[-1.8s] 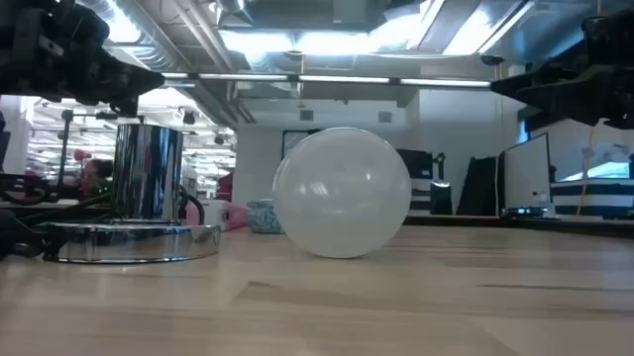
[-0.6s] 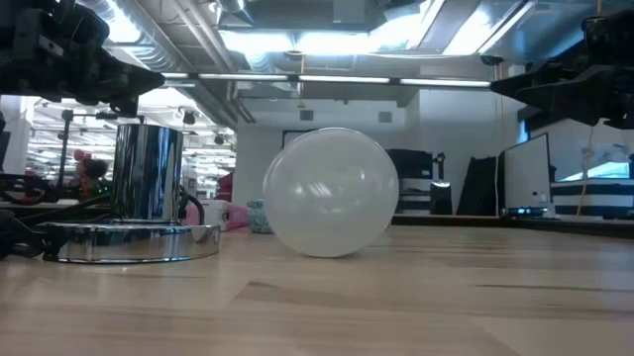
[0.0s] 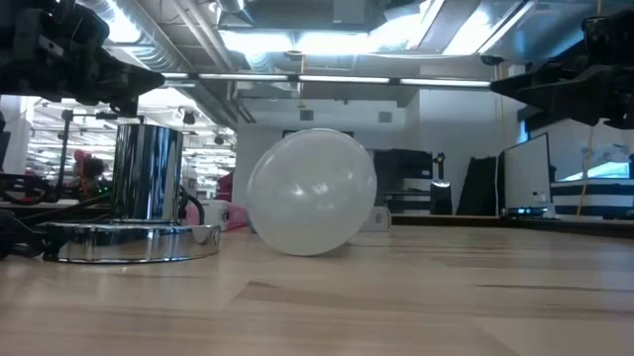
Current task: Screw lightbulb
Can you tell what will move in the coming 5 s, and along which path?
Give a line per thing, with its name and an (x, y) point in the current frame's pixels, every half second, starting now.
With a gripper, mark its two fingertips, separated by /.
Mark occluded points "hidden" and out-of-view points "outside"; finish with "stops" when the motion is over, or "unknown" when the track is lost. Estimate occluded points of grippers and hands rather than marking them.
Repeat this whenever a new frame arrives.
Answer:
white light bulb: (312, 192) (307, 192) (316, 192) (325, 192) (331, 192) (337, 193) (331, 193) (323, 192) (314, 192) stops
robot's left gripper: (162, 83)/(162, 83) (162, 83)/(162, 83) (162, 83)/(162, 83) (162, 83)/(162, 83) (162, 82)/(162, 82) (168, 78)/(168, 78) (176, 83)/(176, 83) (178, 113)/(179, 104) (187, 65)/(186, 52) (222, 24)/(215, 2) (277, 78)/(283, 49)

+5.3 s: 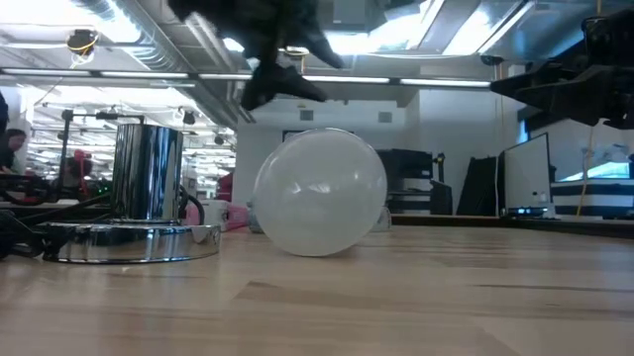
white light bulb: (320, 193) (319, 193) (318, 193) (325, 193) (332, 192) (339, 192) (348, 191) (361, 189) (394, 177) (426, 120) (446, 53)
robot's left gripper: (326, 97)/(342, 67) (372, 64)/(370, 51) (352, 114)/(328, 123) (356, 145)/(322, 164) (350, 189)/(311, 209) (356, 210)/(315, 231) (359, 219)/(318, 240) (361, 219)/(331, 235) (387, 202)/(361, 220) (421, 150)/(403, 172) (423, 79)/(418, 98)

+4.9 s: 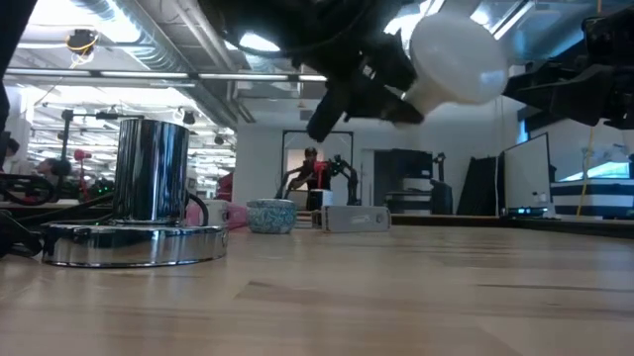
white light bulb: (452, 65) (424, 2) hidden hidden hidden hidden (163, 0) (174, 2) (174, 6) (179, 19) (181, 24)
robot's left gripper: (426, 91)/(419, 112) (400, 23)/(402, 35) outside outside outside outside outside (166, 24)/outside (165, 27)/outside (173, 78)/(179, 48) (175, 81)/(180, 56)
robot's right gripper: (516, 98)/(489, 90) (516, 98)/(489, 90) (516, 98)/(489, 90) (515, 89)/(488, 84) (506, 54)/(486, 72) (506, 28)/(485, 59) outside/(447, 35) (363, 72)/(346, 97) (274, 138)/(265, 150) (219, 156)/(227, 163) (217, 154)/(227, 160)

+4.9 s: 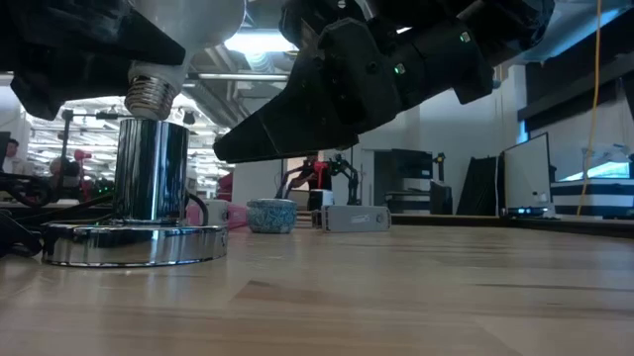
white light bulb: (180, 24) (180, 29) (176, 46) (202, 56) (218, 61) (213, 61) (207, 60) (203, 58) (199, 55) (196, 55) (194, 54)
chrome lamp base: (142, 202) (140, 202) (141, 201) (167, 201) (183, 202) (180, 201) stops
black cord switch: (2, 235) (2, 235) (4, 235) (24, 233) (36, 232) (32, 232) stops
robot's left gripper: (175, 81)/(180, 55) (175, 95)/(180, 73) (181, 111)/(189, 94) (212, 125)/(224, 116) (212, 130)/(223, 120) (200, 130)/(211, 118) (197, 135)/(207, 123) (197, 136)/(206, 126) (196, 137)/(206, 126) (196, 141)/(208, 127) (198, 134)/(212, 118)
robot's right gripper: (217, 153)/(226, 160) (205, 129)/(218, 142) (198, 112)/(215, 129) (199, 116)/(218, 129) (198, 113)/(218, 127) (233, 138)/(246, 140) (235, 115)/(246, 122) (220, 73)/(232, 92) (216, 62)/(228, 84) (212, 52)/(226, 77) (213, 57)/(227, 80)

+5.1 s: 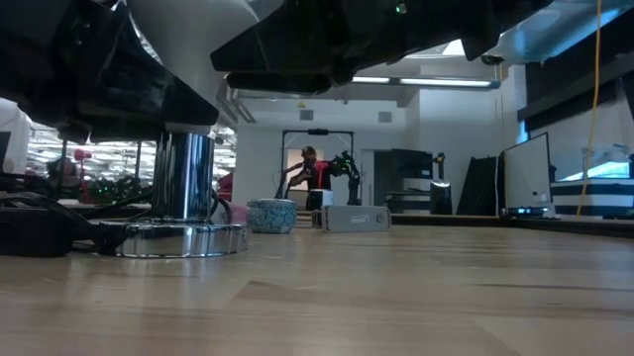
robot's left gripper: (200, 130)/(214, 114) (200, 125)/(215, 108) (183, 107)/(195, 87) (173, 103)/(184, 83) (139, 98)/(142, 76) (89, 107)/(83, 82) (80, 66)/(70, 34) (69, 71)/(56, 38) (94, 78)/(92, 51) (95, 75)/(96, 43) (95, 75)/(95, 44)
robot's right gripper: (213, 59)/(228, 81) (213, 59)/(229, 81) (218, 72)/(232, 90) (224, 86)/(236, 101) (226, 89)/(237, 103) (277, 82)/(274, 91) outside (413, 66)/(399, 91) (344, 132)/(342, 150) (277, 165)/(280, 161) (270, 160)/(280, 158)

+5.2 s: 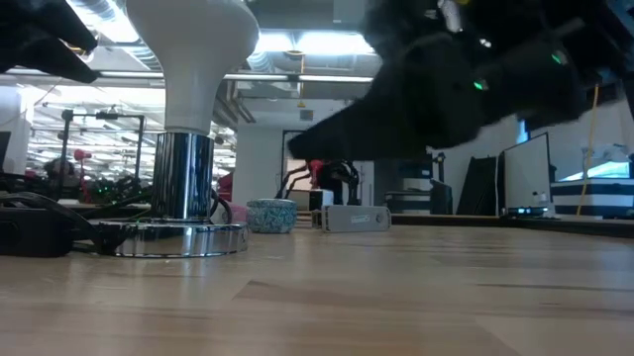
robot's left gripper: (95, 75)/(95, 44) (97, 74)/(97, 43) (96, 74)/(98, 41) (83, 78)/(75, 36) (75, 149)/(71, 122) (79, 207)/(86, 184) (92, 206)/(101, 186) stops
robot's right gripper: (291, 147)/(293, 153) (287, 187)/(304, 184) (257, 223)/(274, 207) (248, 218)/(260, 204) (223, 169)/(235, 170) (211, 139)/(227, 149) (207, 125)/(227, 137) (204, 102)/(220, 116) (205, 95)/(222, 106) (237, 123)/(246, 135) (193, 115)/(209, 127)

